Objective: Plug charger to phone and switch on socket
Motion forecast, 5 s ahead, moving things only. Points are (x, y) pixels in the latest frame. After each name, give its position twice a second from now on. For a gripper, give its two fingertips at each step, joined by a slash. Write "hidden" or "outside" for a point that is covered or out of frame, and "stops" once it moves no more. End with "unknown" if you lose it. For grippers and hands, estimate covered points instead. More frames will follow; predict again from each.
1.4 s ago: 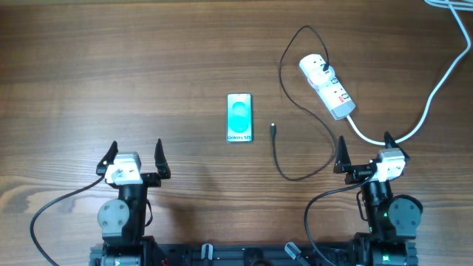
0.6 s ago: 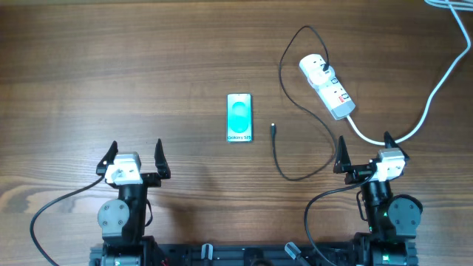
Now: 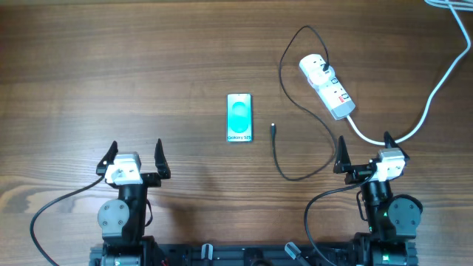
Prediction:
robot's left gripper: (117, 142)/(158, 140) (117, 142)/(158, 140) (118, 142)/(158, 140) (158, 133)/(195, 155) (133, 130)/(175, 156) (144, 88)/(180, 89) (200, 80)/(234, 69) (212, 99)/(248, 95) (216, 97)/(252, 92) (228, 105)/(262, 106) (223, 111)/(257, 113)

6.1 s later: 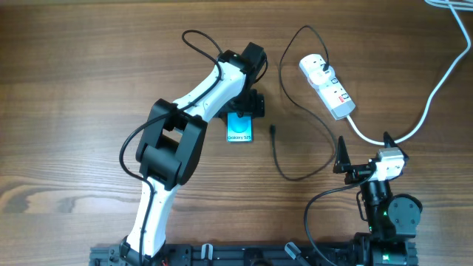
robot's left gripper: (222, 116)/(255, 116) (223, 116)/(255, 116) (221, 118)/(254, 118) (221, 119)/(254, 118) (221, 119)/(254, 118) (222, 119)/(252, 119) (226, 121)/(253, 120) (227, 121)/(251, 120) (227, 121)/(251, 121) (228, 125)/(252, 125) (228, 126)/(251, 125)

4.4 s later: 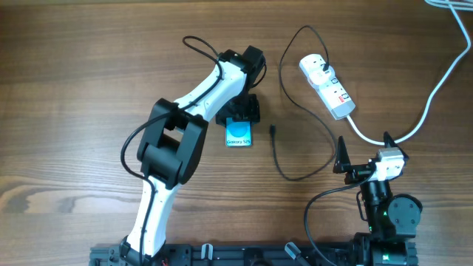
smartphone with blue screen: (238, 122) (239, 123) (237, 121) (241, 102) (245, 83) (247, 72) (247, 72) (247, 72) (247, 71) (247, 71) hidden
robot's left gripper: (228, 125)/(251, 124) (228, 126)/(251, 125) (227, 124)/(251, 121) (233, 115)/(252, 104) (245, 86)/(249, 63) (246, 83)/(249, 59) stops
robot's right gripper: (341, 137)/(383, 133) (341, 137)/(383, 133) (341, 137)/(383, 133) (341, 137)/(383, 133) (341, 137)/(383, 133) (324, 146)/(338, 141) (326, 130)/(350, 132) (305, 144)/(346, 141) (282, 110)/(327, 101) (232, 106)/(277, 94) (228, 84)/(265, 82)

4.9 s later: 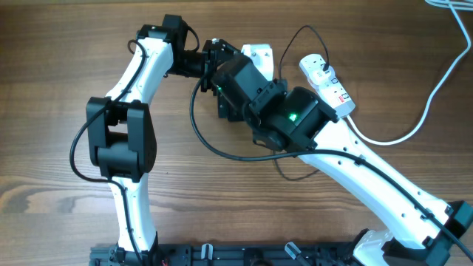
smartphone with blue screen: hidden hidden hidden hidden hidden hidden hidden hidden hidden (240, 68) (216, 70)
robot's left gripper: (246, 82)/(248, 58) (246, 82)/(248, 58) (246, 83)/(249, 58) (246, 83)/(249, 58) (246, 82)/(248, 51) (244, 73)/(246, 47) (244, 72)/(246, 49) (245, 64)/(245, 56) (245, 60)/(245, 59) (241, 69)/(241, 69) (206, 66)/(207, 66)
robot's right gripper: (227, 92)/(266, 89) (235, 76)/(261, 75) (241, 75)/(259, 75) (246, 76)/(251, 76) (248, 73)/(249, 73) (255, 66)/(256, 67) (251, 73)/(251, 74) (246, 66)/(246, 67) (228, 57)/(247, 89) (326, 76)/(363, 101) (317, 92)/(355, 110)

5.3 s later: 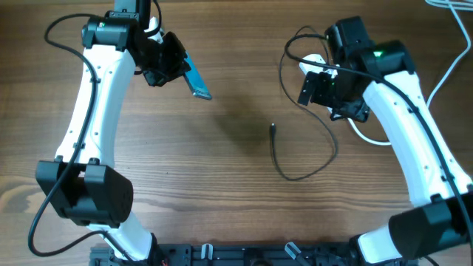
smartphone with blue screen: (193, 75) (171, 83) (171, 83) (171, 83) (181, 74) (205, 53) (229, 31) (248, 36) stops
black charger cable: (304, 109) (304, 109) (304, 109) (304, 109) (301, 108) (293, 106) (286, 104) (282, 98) (282, 93) stops
robot's left gripper: (188, 70)/(188, 69) (166, 75)/(166, 75) (165, 74)/(166, 74) (165, 74)/(166, 74) (165, 74)/(166, 74) (166, 74)/(166, 74) (227, 26)/(227, 26) (245, 33)/(245, 33) stops
robot's right gripper: (305, 100)/(344, 112) (261, 112)/(295, 115) (265, 133)/(281, 134) (270, 138)/(279, 139) (267, 138)/(273, 139) (272, 137)/(272, 137) (251, 118)/(251, 118) (249, 104)/(249, 104) (250, 96)/(251, 96) stops

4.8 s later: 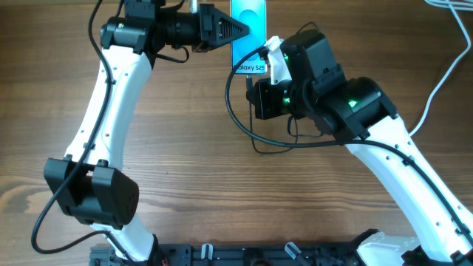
smartphone with blue screen: (249, 35) (245, 34) (238, 42) (232, 82) (241, 97) (236, 103) stops
black charger cable: (282, 93) (280, 93) (277, 96) (274, 106) (280, 109) stops
robot's left gripper: (247, 31)/(247, 31) (245, 32)/(246, 32) (241, 34)/(241, 34) (230, 75)/(230, 75) (241, 94)/(242, 94) (214, 103)/(243, 97) (168, 54)/(206, 46) stops
robot's right gripper: (250, 94)/(250, 94) (248, 93)/(249, 93) (241, 74)/(249, 73) (285, 74)/(323, 82) (288, 77)/(326, 87) (292, 78)/(331, 89) (355, 57)/(383, 79) (342, 80)/(370, 98) (336, 80)/(362, 98) (331, 98)/(359, 116) (349, 143)/(391, 153)

